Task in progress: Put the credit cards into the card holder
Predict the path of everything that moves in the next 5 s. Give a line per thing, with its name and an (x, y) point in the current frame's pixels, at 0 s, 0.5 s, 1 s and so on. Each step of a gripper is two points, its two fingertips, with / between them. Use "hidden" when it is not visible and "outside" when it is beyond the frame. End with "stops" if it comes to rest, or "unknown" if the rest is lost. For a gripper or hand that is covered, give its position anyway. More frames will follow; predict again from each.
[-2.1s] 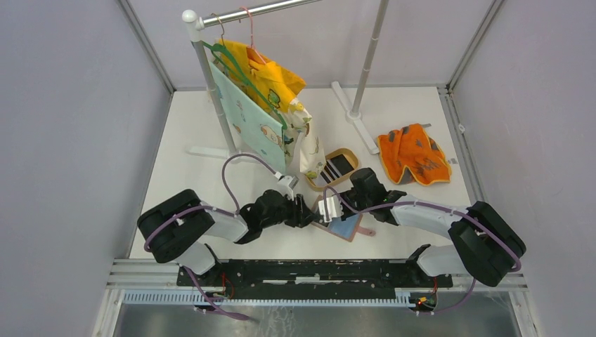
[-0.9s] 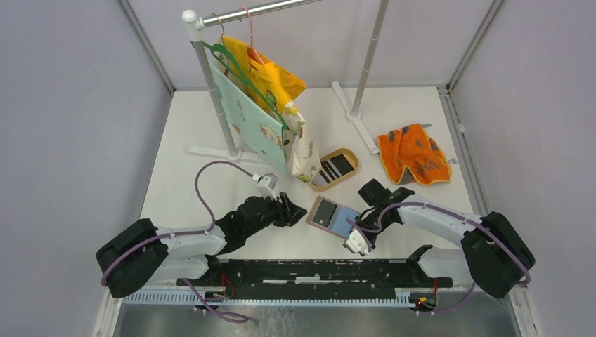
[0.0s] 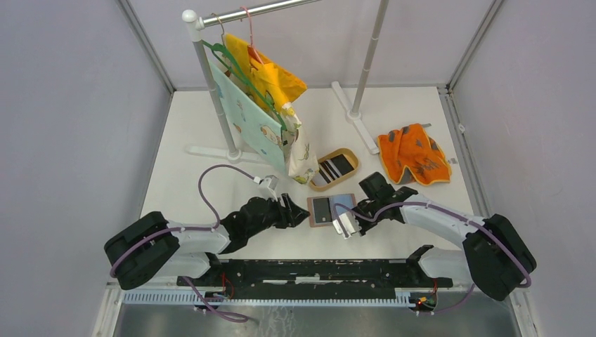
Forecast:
brown leather card holder: (332, 209) (332, 210) (333, 210) (337, 209) (341, 208) (345, 207) (344, 212) stops
robot's left gripper: (297, 213)/(308, 213) (297, 215)/(310, 213) (309, 212)/(319, 208) (318, 215)/(325, 212) (329, 216)/(335, 214) (341, 211)/(350, 212) (341, 214)/(347, 215) (338, 213)/(340, 213) (333, 207)/(337, 208) stops
robot's right gripper: (349, 224)/(349, 224) (339, 206)/(339, 204) (337, 207)/(337, 206) (336, 208)/(337, 206) (352, 196)/(353, 193) (357, 201)/(357, 198) (351, 207)/(352, 204) (348, 210)/(348, 207) (350, 207)/(350, 201) (363, 200)/(367, 193) (359, 204)/(363, 201)

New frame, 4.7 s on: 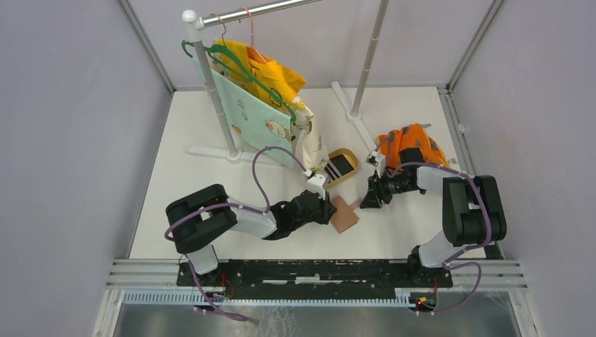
robot's right gripper: (360, 205)/(364, 200) (360, 203)/(363, 201) (359, 200)/(361, 199) (361, 199)/(361, 199) (360, 197)/(360, 197) (347, 200)/(347, 200) (345, 206)/(345, 206) stops

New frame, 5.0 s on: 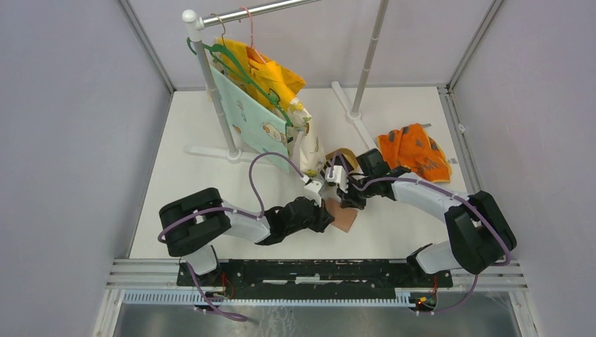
robot's left gripper: (333, 217)/(333, 217) (334, 212)/(334, 212) (331, 215)/(331, 215) (330, 215)/(330, 215) (330, 215)/(330, 215) (329, 216)/(329, 216) (321, 214)/(321, 214) (313, 212)/(313, 212) (310, 211)/(310, 211) (308, 211)/(308, 211) (308, 205)/(311, 206)
robot's right gripper: (340, 206)/(340, 206) (339, 210)/(339, 210) (338, 211)/(338, 211) (337, 211)/(337, 211) (336, 212)/(336, 212) (336, 213)/(336, 213) (335, 213)/(335, 213) (336, 214)/(336, 214) (336, 215)/(336, 215) (336, 217)/(334, 210) (345, 200)/(346, 173)

